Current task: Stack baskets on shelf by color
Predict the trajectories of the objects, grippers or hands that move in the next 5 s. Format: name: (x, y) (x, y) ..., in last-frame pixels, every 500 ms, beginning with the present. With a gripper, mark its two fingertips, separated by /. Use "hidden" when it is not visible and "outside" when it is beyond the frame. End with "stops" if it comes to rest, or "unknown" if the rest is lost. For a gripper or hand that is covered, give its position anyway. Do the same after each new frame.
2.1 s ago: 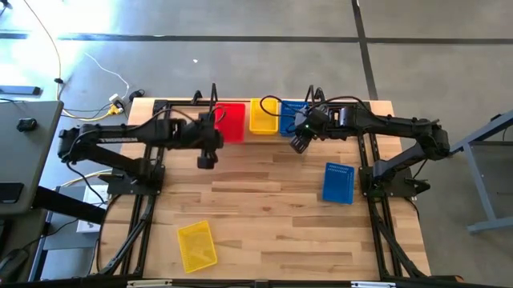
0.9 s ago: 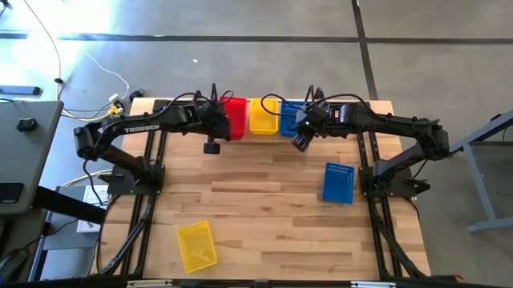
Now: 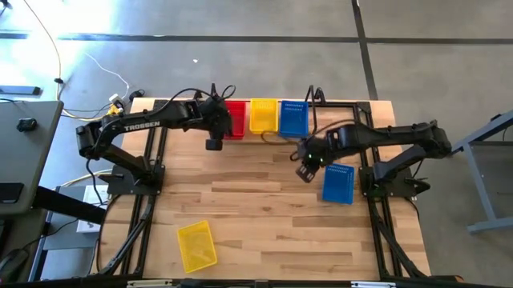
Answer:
blue plastic basket: (338, 183) (338, 183) (338, 183) (337, 184) (331, 187) (326, 191) (311, 186) (294, 163) (293, 130) (295, 114) (297, 112)
robot's right gripper: (304, 164)/(308, 159) (319, 190)/(323, 185) (331, 205)/(333, 198) (335, 203)/(336, 196) (335, 205)/(336, 200) (329, 210)/(329, 210) (309, 206)/(309, 206) (287, 178)/(287, 178) (287, 140)/(287, 140) (292, 134)/(292, 134) (294, 130)/(294, 130)

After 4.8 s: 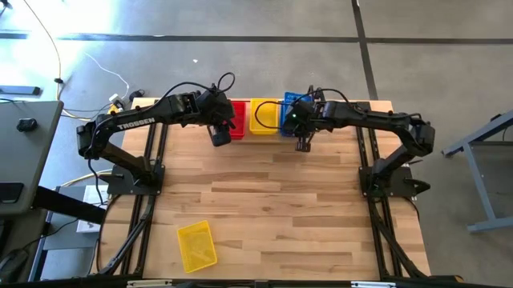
robot's left gripper: (229, 114)/(232, 124) (229, 114)/(232, 124) (229, 114)/(232, 124) (229, 115)/(232, 124) (229, 120)/(232, 130) (219, 149)/(221, 159) (213, 181)/(213, 191) (199, 217)/(199, 228) (193, 241)/(194, 252) (197, 260)/(197, 272) (200, 265)/(201, 277)
robot's right gripper: (294, 130)/(294, 130) (294, 132)/(294, 132) (295, 131)/(295, 130) (294, 130)/(295, 125) (292, 130)/(293, 126) (286, 138)/(288, 133) (286, 148)/(287, 143) (284, 169)/(286, 164) (285, 186)/(287, 181) stops

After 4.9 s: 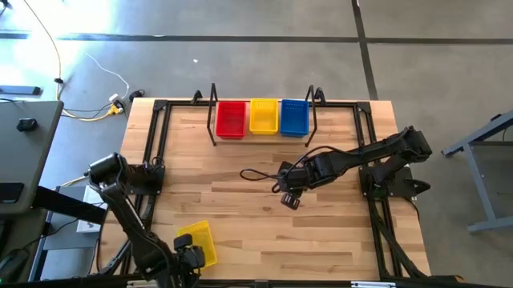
yellow plastic basket: (197, 246) (197, 246) (208, 234) (218, 222) (238, 178) (248, 139) (256, 117) (261, 107) (262, 109) (263, 110) (264, 114)
robot's left gripper: (199, 263)/(200, 275) (201, 263)/(203, 274) (205, 265)/(205, 266) (217, 244)/(217, 244) (238, 199)/(238, 199) (248, 156)/(248, 156) (261, 125)/(261, 125) (261, 126)/(261, 126) (261, 127)/(261, 127) (261, 124)/(261, 125) (263, 119)/(264, 125)
robot's right gripper: (287, 188)/(289, 183) (289, 186)/(291, 181) (290, 182)/(293, 177) (292, 163)/(296, 159) (297, 145)/(301, 142) (304, 126)/(308, 123) (307, 120)/(311, 118) stops

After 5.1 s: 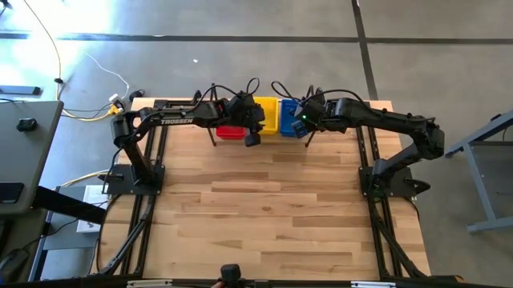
robot's left gripper: (263, 118)/(264, 125) (258, 116)/(260, 123) (226, 135)/(227, 142) (199, 155)/(198, 162) (200, 171)/(199, 177) (204, 170)/(204, 175) stops
robot's right gripper: (307, 120)/(312, 118) (304, 124)/(309, 122) (284, 133)/(288, 130) (265, 138)/(269, 135) (270, 135)/(274, 132) (325, 109)/(329, 105) (332, 131)/(334, 126) (326, 160)/(326, 156) (322, 166)/(322, 162) stops

